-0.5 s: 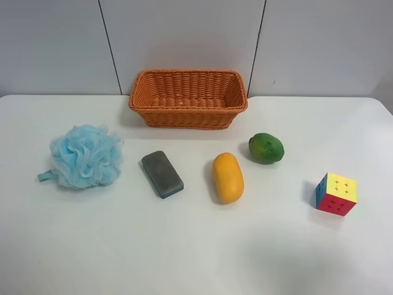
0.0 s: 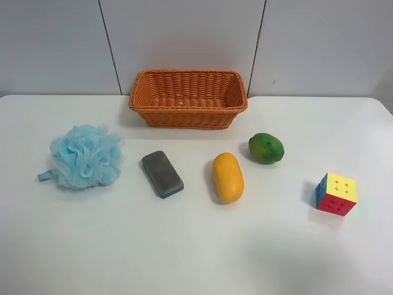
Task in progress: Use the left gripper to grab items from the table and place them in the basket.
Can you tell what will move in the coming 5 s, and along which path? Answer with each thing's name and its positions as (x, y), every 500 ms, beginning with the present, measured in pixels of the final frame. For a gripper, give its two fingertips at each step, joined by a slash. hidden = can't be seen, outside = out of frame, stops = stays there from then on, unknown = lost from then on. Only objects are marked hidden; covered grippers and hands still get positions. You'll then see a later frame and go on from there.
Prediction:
gray and blue board eraser: (163, 174) (163, 174) (163, 174) (163, 174) (163, 174) (163, 174) (163, 174) (166, 174) (166, 150) (162, 108) (163, 73)
black robot gripper: outside outside outside (11, 93)/(30, 91) (66, 128)/(103, 122) (122, 163)/(175, 152) (140, 180)/(188, 166) (151, 183)/(186, 172) (153, 158)/(182, 150) (150, 116)/(179, 108) (150, 80)/(180, 74)

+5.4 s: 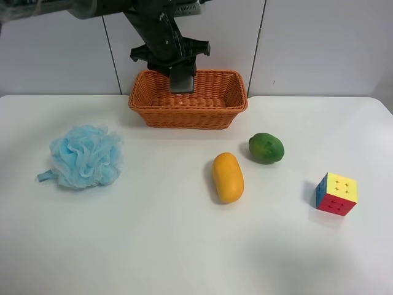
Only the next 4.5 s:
gray and blue board eraser: (182, 77) (186, 91) (187, 103) stops
black robot gripper: (169, 77)/(195, 76) (172, 88)/(198, 90) (149, 83)/(193, 87) (93, 56)/(145, 67) (32, 89)/(83, 99) outside outside outside outside outside

